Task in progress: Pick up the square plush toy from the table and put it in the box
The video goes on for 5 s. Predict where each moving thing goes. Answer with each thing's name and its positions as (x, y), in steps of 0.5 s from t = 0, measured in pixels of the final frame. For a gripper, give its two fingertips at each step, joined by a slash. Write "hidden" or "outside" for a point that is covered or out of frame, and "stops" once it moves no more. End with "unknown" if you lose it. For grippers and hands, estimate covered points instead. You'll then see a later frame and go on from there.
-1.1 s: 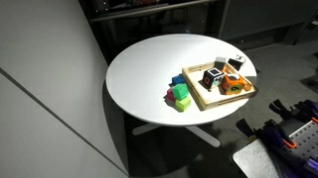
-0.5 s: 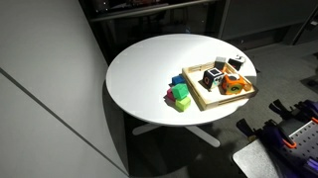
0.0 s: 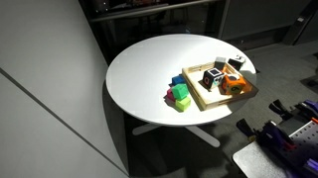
robot gripper: (299, 22)/(304, 24) (284, 28)/(290, 29) (272, 37)/(279, 36) (262, 41)/(270, 40) (256, 42)/(265, 40) (254, 44)/(263, 41) (249, 49)/(258, 46) (244, 55)/(253, 50) (242, 59)/(249, 54) (240, 60)/(246, 55) (238, 60)/(242, 56)

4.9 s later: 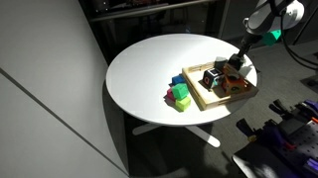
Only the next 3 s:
black plush cube with white markings: (237, 62) (236, 63) (234, 59) (231, 56) (224, 57) (218, 61) (217, 62)
gray block: (220, 63) (220, 63) (217, 63) (215, 63) (208, 66) (202, 69) (201, 70)
robot gripper: (238, 60)/(242, 56) (238, 61)/(242, 57) (237, 57)/(240, 54) (234, 54)/(237, 51) (227, 55)/(230, 53) (222, 60)/(225, 56) (223, 63)/(225, 56)

